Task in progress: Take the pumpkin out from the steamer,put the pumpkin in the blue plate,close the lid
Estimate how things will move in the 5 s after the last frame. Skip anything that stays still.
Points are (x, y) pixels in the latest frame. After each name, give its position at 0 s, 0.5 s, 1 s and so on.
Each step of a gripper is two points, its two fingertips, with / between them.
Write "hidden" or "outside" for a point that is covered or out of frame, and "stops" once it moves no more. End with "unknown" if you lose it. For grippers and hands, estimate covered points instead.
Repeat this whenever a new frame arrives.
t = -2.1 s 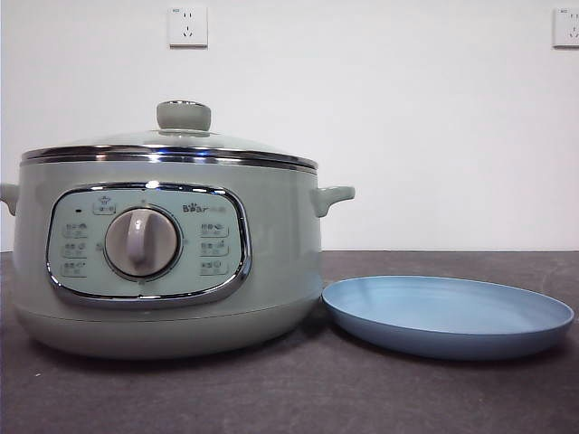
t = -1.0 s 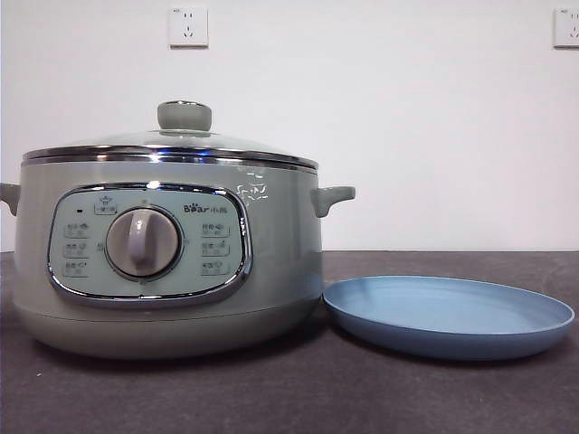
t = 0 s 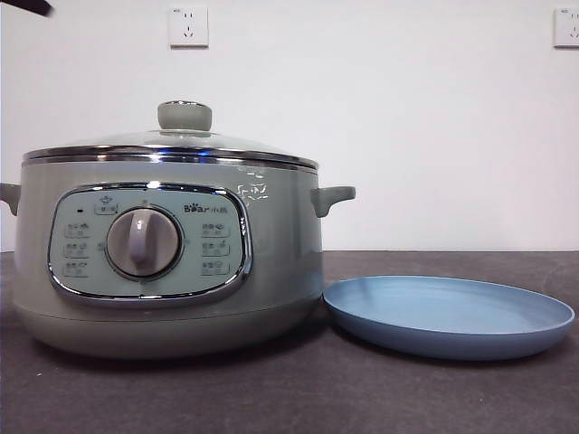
glass steamer lid with knob: (172, 142) (172, 142) (172, 142) (172, 142) (161, 112) (145, 65) hidden hidden hidden hidden hidden
small orange pumpkin: hidden hidden hidden hidden hidden hidden hidden hidden hidden (204, 146) (427, 71)
left gripper: (51, 13)/(90, 0) (134, 65)/(184, 32) (166, 120)/(221, 104) (167, 128)/(219, 125) (155, 91)/(204, 91) (134, 36)/(185, 35) outside outside outside outside outside
right gripper: outside outside outside outside outside outside (354, 16)/(399, 76) (172, 61)/(252, 105) (145, 208)/(222, 217) (156, 164)/(234, 167) (380, 90)/(466, 68)

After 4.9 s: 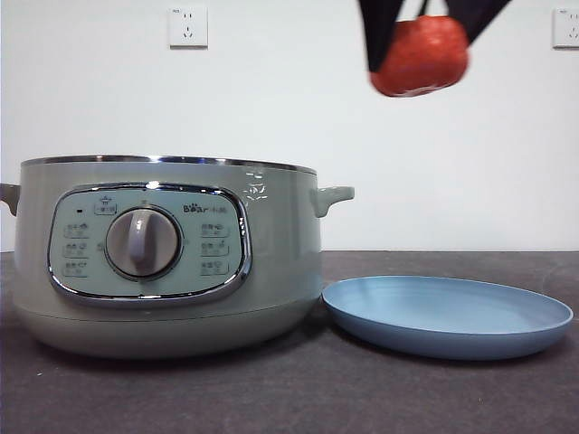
glass steamer lid with knob: hidden hidden hidden (77, 0) (130, 45) (170, 122) (170, 137) (169, 140) stops
small orange pumpkin: (420, 53) (479, 196) (460, 289) (466, 292) stops
left gripper: outside outside outside outside (131, 23)/(183, 21) (167, 104)/(214, 104) (168, 122)/(215, 123) (165, 124)/(214, 125) (158, 104)/(208, 98) (143, 59)/(194, 36) outside
right gripper: (374, 71)/(459, 51) (422, 216)/(519, 194) (407, 301)/(501, 282) (406, 245)/(499, 242) (420, 106)/(512, 124) (428, 76)/(520, 98) (430, 76)/(522, 99) (430, 76)/(522, 99) (434, 73)/(523, 95) (455, 38)/(524, 53) (494, 0)/(540, 12)

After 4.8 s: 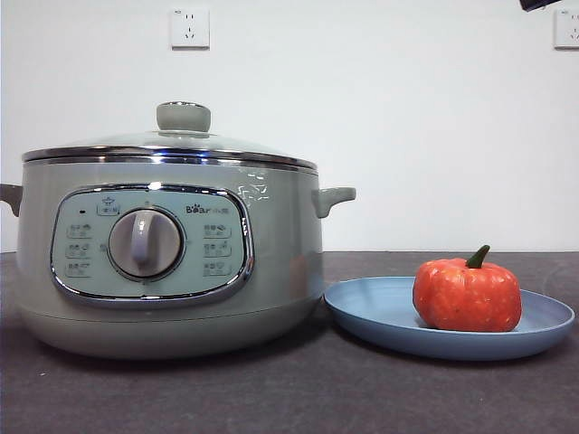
right gripper: (470, 0)/(525, 10) (523, 0)/(560, 15) outside outside outside outside outside outside outside outside outside

